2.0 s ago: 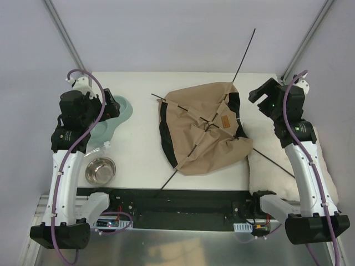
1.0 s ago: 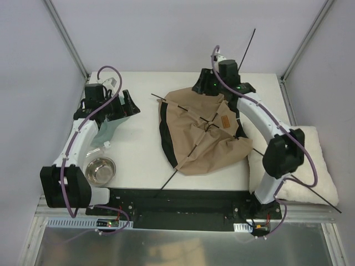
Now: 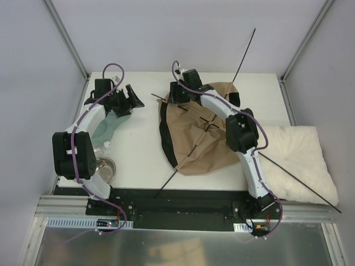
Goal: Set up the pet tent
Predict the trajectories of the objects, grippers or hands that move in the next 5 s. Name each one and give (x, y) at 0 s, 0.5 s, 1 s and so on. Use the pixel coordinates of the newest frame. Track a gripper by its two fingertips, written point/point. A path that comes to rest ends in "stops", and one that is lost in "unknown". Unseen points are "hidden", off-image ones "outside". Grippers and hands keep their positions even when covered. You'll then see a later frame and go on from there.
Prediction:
black tent pole: (248, 146) (249, 147) (251, 148) (253, 149) (254, 150) (257, 153) stops
robot's left gripper: (132, 111)/(144, 104) (137, 108)/(147, 101) (147, 112)/(155, 106) (160, 105)/(167, 101) (166, 105)/(168, 105) (160, 106)/(160, 105) (156, 106)/(157, 106) (156, 106)/(156, 106) stops
robot's right gripper: (168, 102)/(175, 101) (172, 106)/(172, 106) (175, 104)/(175, 104) (176, 101)/(176, 101) (178, 102)/(178, 102) (180, 104)/(180, 104) (180, 107)/(180, 107) (179, 111)/(179, 111) stops

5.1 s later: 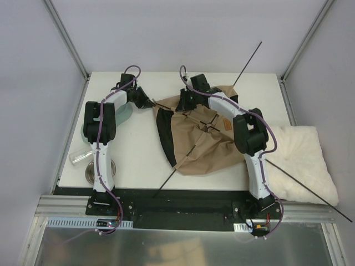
robot's left gripper: (154, 105)/(154, 104) (154, 105)/(154, 105) (154, 105)/(154, 105) (154, 106)/(155, 106) (155, 106)/(155, 106) (153, 107)/(156, 105) (151, 108)/(156, 105) (149, 111)/(156, 106) (147, 114)/(155, 109) stops
robot's right gripper: (177, 110)/(177, 110) (176, 110)/(176, 110) (172, 108)/(172, 108) (170, 109)/(170, 109) (168, 108)/(172, 109) (175, 101)/(189, 102) (213, 128)/(230, 127) (224, 137)/(239, 133) (249, 149)/(260, 147) (251, 153)/(261, 151) (248, 153)/(260, 150)

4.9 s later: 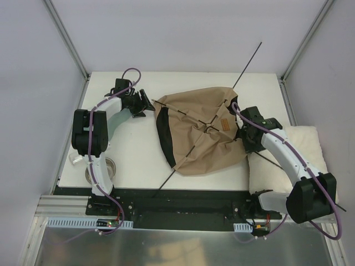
tan fabric pet tent: (200, 131) (200, 131) (200, 131) (200, 131) (201, 129) (199, 122) (195, 118) (190, 116) (191, 116) (194, 111) (192, 109)
black tent pole: (252, 151) (252, 151) (252, 151) (252, 150) (250, 149) (246, 136) (238, 127) (230, 123) stops
black tent pole: (211, 122) (211, 122) (211, 122) (211, 122) (211, 121) (203, 116) (196, 114) (190, 112) stops
robot's left gripper: (146, 114)/(155, 109) (146, 114)/(154, 108) (146, 114)/(154, 108) (146, 114)/(154, 108) (146, 113)/(154, 108) (146, 112)/(154, 106) (145, 111)/(153, 105) (142, 113)/(151, 107) (154, 115)/(155, 114) (163, 100)/(163, 99) (157, 112)/(167, 106)
robot's right gripper: (250, 152)/(258, 150) (250, 153)/(257, 152) (252, 151)/(265, 149) (253, 153)/(261, 151) (255, 152)/(256, 151) (251, 138)/(253, 138) (244, 131)/(245, 130) (236, 129)/(238, 128) (235, 129)/(236, 129) (236, 125)/(237, 126) (232, 126)/(234, 127)

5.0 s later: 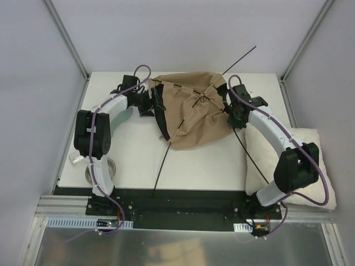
tan fabric pet tent: (192, 109) (191, 109) (191, 109) (191, 109) (192, 106) (190, 104) (182, 104) stops
black tent pole: (229, 122) (228, 122) (228, 122) (228, 122) (226, 120) (220, 122) (215, 125) stops
black tent pole: (190, 110) (190, 110) (190, 110) (189, 109) (188, 105) (185, 105) (174, 107) stops
robot's left gripper: (156, 114)/(166, 108) (156, 137)/(166, 135) (162, 149)/(172, 148) (170, 152)/(170, 152) (165, 143)/(165, 143) (155, 130)/(168, 132) (138, 114)/(157, 114) (136, 110)/(156, 108) (134, 104)/(154, 101) (130, 102)/(150, 97) (133, 102)/(152, 97)
robot's right gripper: (232, 126)/(234, 127) (232, 127)/(233, 128) (231, 127)/(233, 128) (231, 127)/(232, 128) (229, 125)/(231, 126) (221, 124)/(222, 125) (212, 122)/(213, 123) (215, 122)/(232, 128) (221, 148)/(237, 149) (220, 145)/(220, 145) (221, 137)/(237, 136)

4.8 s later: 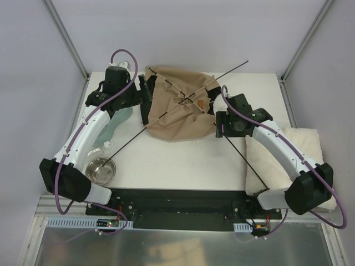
tan fabric pet tent: (180, 104) (180, 104) (180, 103) (179, 101) (176, 101) (173, 101) (171, 102) (170, 102) (168, 102) (169, 100) (168, 96)
black tent pole: (214, 124) (214, 124) (214, 122) (214, 116) (212, 114) (207, 117) (203, 119) (202, 119) (201, 119) (197, 121) (193, 119)
black tent pole: (172, 109) (172, 109) (172, 107) (168, 106) (165, 105) (162, 104) (159, 103) (158, 102) (157, 101) (157, 98) (156, 92)
robot's left gripper: (133, 101)/(152, 97) (135, 102)/(154, 97) (135, 102)/(154, 98) (137, 103)/(156, 98) (147, 106)/(163, 100) (187, 111)/(202, 104) (198, 114)/(208, 108) (201, 116)/(209, 111) (206, 120)/(207, 120) (201, 122)/(202, 122) (197, 116)/(198, 116)
robot's right gripper: (217, 136)/(231, 135) (227, 144)/(236, 142) (228, 141)/(230, 141) (223, 123)/(224, 123) (221, 123)/(222, 123) (212, 125)/(214, 125) (209, 128)/(210, 128) (208, 128)/(209, 128) (206, 128)/(207, 128) (201, 138)/(212, 139) (201, 151)/(211, 150)

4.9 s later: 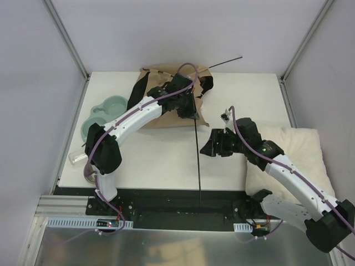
tan fabric pet tent: (169, 97) (166, 93) (161, 91) (151, 89) (141, 86) (134, 84) (130, 82) stops
black tent pole: (194, 120) (189, 112) (184, 108) (175, 106) (166, 104) (160, 100) (155, 97) (154, 97) (153, 96) (151, 96) (149, 94)
black tent pole: (157, 93) (152, 87) (148, 80) (136, 78) (125, 76) (120, 72) (118, 68) stops
robot's left gripper: (197, 117)/(198, 117) (192, 109)/(192, 109) (185, 102)/(186, 102) (170, 93)/(175, 92) (151, 93)/(169, 91) (132, 110)/(150, 103) (142, 110)/(158, 102) (150, 97)/(163, 92) (149, 90)/(157, 86) (156, 94)/(164, 90) (160, 101)/(169, 97)
robot's right gripper: (201, 151)/(211, 151) (194, 149)/(205, 147) (185, 151)/(187, 151) (177, 143)/(177, 143) (169, 137)/(169, 137) (163, 127)/(163, 127) (156, 120)/(156, 120) (154, 118)/(154, 118) (153, 117)/(153, 117) (151, 116)/(151, 116) (147, 110)/(147, 110)

